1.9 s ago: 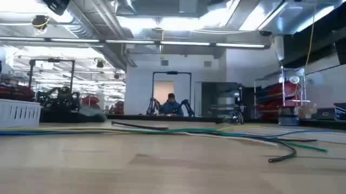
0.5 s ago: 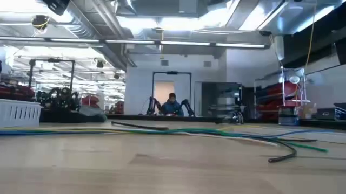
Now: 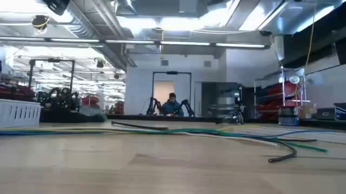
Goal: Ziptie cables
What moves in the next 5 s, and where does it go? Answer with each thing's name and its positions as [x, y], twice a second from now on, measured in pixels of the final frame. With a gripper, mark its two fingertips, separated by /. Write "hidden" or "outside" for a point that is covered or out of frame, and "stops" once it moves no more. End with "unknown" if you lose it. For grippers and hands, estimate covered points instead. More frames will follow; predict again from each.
left gripper: outside outside outside outside outside outside outside [132, 48]/[130, 50] [124, 88]/[124, 89] [116, 116]/[121, 114] [114, 125]/[119, 124]

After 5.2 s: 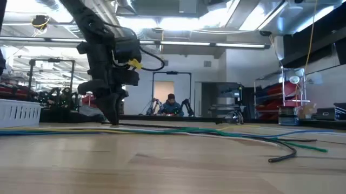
black zip tie: [149, 126] [157, 126] [157, 126] [157, 126] [158, 124] [156, 111] [162, 93] [174, 77] [184, 58] [186, 55] [180, 71]
left gripper: [115, 125]/[118, 124] [118, 115]/[121, 114] [97, 120]/[100, 119] [97, 125]/[101, 124] [101, 125]/[105, 124] [109, 113]/[112, 112] [119, 98]/[122, 97] [130, 85]/[133, 84] [140, 74]/[143, 72] [138, 74]/[141, 71] [129, 82]/[131, 80]
right gripper: outside outside outside outside outside [230, 43]/[229, 41] [229, 51]/[228, 47] [228, 64]/[226, 58] [218, 67]/[216, 59] [202, 57]/[201, 50] [186, 61]/[186, 55]

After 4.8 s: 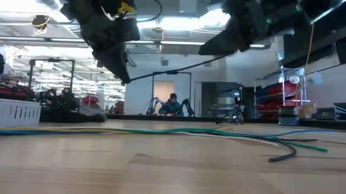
black zip tie: [178, 70] [182, 71] [174, 115] [172, 126] [172, 126] [172, 126] [185, 121] [198, 98] [203, 63] [199, 55] [200, 52]
left gripper: [128, 83]/[130, 81] [130, 82]/[132, 79] [131, 81]/[134, 79] [124, 87]/[126, 85] [107, 96]/[109, 94] [87, 105]/[89, 103] [91, 105]/[93, 103] [103, 94]/[105, 92] [128, 62]/[130, 58] [153, 36]/[155, 29] [169, 33]/[171, 26]
right gripper: [199, 53]/[200, 48] [167, 73]/[164, 66] [163, 87]/[161, 83] [161, 94]/[159, 92] [141, 110]/[139, 107] [117, 127]/[115, 124] [129, 118]/[127, 116] [139, 88]/[138, 86] [151, 42]/[150, 39] [162, 22]/[160, 18] [165, 15]/[163, 11]

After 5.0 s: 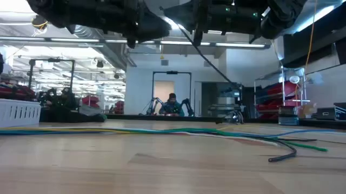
black zip tie: [200, 52] [200, 53] [200, 54] [201, 53] [201, 53] [192, 54] [226, 122] [226, 124] stops
left gripper: [169, 33]/[171, 26] [168, 37]/[169, 34] [169, 33]/[171, 26] [170, 28]/[171, 20] [174, 23]/[174, 15] [177, 23]/[176, 17] [165, 19]/[167, 17] [164, 30]/[165, 26] [160, 49]/[162, 43] [154, 61]/[158, 54] [153, 63]/[157, 55]
right gripper: [165, 15]/[163, 11] [165, 17]/[163, 12] [165, 17]/[164, 13] [165, 16]/[164, 12] [165, 15]/[164, 11] [165, 15]/[164, 9] [186, 20]/[185, 17] [190, 26]/[189, 21] [208, 65]/[206, 63] [226, 121]/[223, 120] [218, 124]/[214, 122]

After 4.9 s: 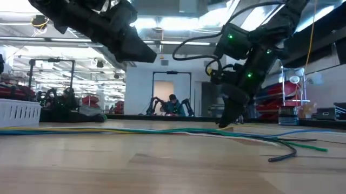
black zip tie: [226, 126] [225, 125] [225, 125] [225, 125] [225, 125] [212, 104] [202, 64] [200, 56] [198, 56] [190, 63] [181, 74]
left gripper: [153, 63]/[157, 54] [153, 63]/[156, 56] [150, 68]/[154, 61] [151, 66]/[154, 60] [152, 65]/[155, 59] [152, 65]/[155, 59] [162, 53]/[165, 46] [174, 43]/[174, 36] [181, 37]/[179, 31] [179, 37]/[178, 33] [177, 37]/[177, 34]
right gripper: [222, 128]/[218, 126] [201, 107]/[198, 105] [228, 119]/[225, 117] [222, 123]/[220, 121] [217, 128]/[214, 125] [185, 88]/[183, 86] [168, 31]/[166, 28] [163, 22]/[161, 18] [162, 24]/[160, 20] [175, 26]/[175, 22] [208, 60]/[203, 53]

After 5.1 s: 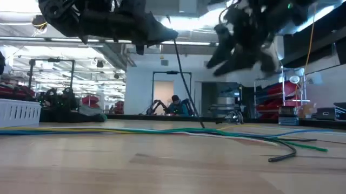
black zip tie: [182, 74] [182, 75] [181, 74] [179, 74] [177, 69] [175, 60] [169, 47] [169, 48] [168, 48] [169, 49] [170, 51]
left gripper: [177, 37]/[177, 33] [176, 38]/[177, 34] [176, 38]/[177, 34] [177, 37]/[177, 33] [176, 40]/[177, 37] [175, 47]/[176, 44] [172, 53]/[172, 50] [172, 49]/[173, 45] stops
right gripper: [214, 75]/[207, 67] [200, 95]/[192, 84] [195, 106]/[187, 92] [192, 111]/[182, 97] [182, 96]/[175, 87] [170, 67]/[168, 65] [161, 33]/[160, 30] [162, 35]/[160, 32] [159, 35]/[158, 31] [158, 35]/[157, 32] [162, 40]/[161, 37]

